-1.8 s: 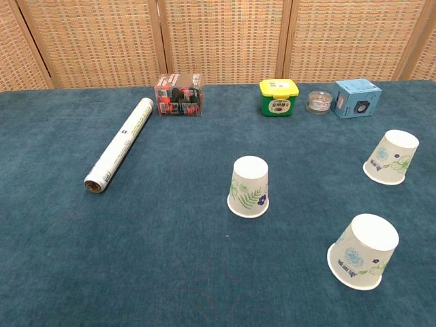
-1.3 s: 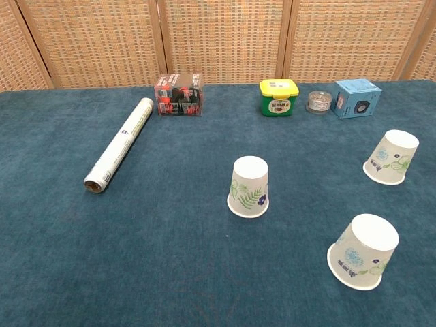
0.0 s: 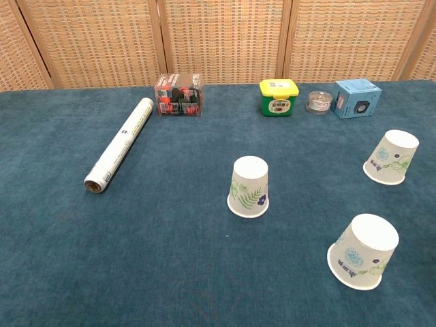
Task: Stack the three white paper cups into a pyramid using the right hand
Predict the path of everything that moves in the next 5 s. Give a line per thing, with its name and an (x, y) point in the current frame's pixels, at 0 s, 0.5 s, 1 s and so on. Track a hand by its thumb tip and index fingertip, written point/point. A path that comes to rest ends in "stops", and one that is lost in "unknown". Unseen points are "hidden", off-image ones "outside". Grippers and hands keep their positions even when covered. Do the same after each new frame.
white paper cup with blue flower: (362, 252) (362, 252) (362, 252) (362, 252) (361, 248) (361, 243) (332, 204) (319, 189) (307, 186) (299, 185) (295, 185)
right robot hand: outside (415, 251)/(381, 181) (399, 265)/(354, 200) (391, 265)/(350, 204) (387, 260)/(354, 206) (384, 253)/(362, 208) (351, 211)/(332, 172) (334, 193)/(318, 159) (320, 189)/(306, 155) (310, 187)/(297, 155) (308, 187)/(291, 150)

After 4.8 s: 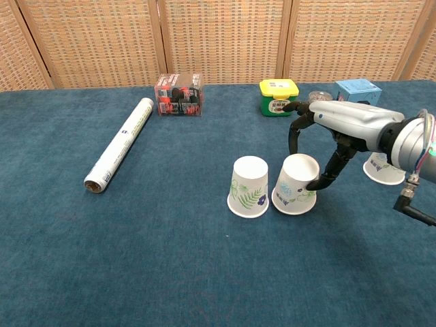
white paper cup with blue flower: (390, 157) (390, 157) (390, 157) (390, 157) (390, 157) (390, 157) (391, 159) (376, 139) (343, 114) (310, 125) (292, 146)
right robot hand: (307, 187)/(294, 155) (311, 187)/(287, 142) (341, 166)/(313, 116) (388, 145)/(362, 102) (407, 157)/(382, 117) (405, 157)/(389, 127) (403, 160)/(394, 134) (391, 141)/(380, 111) (361, 116)/(347, 81) (328, 127)/(311, 91) (309, 149)/(290, 113)

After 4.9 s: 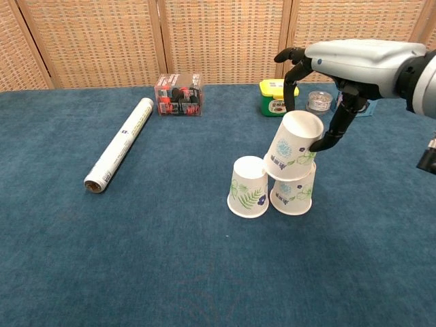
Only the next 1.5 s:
right robot hand: (310, 149)/(291, 113) (303, 147)/(285, 112) (307, 147)/(279, 105) (348, 123)/(318, 76)

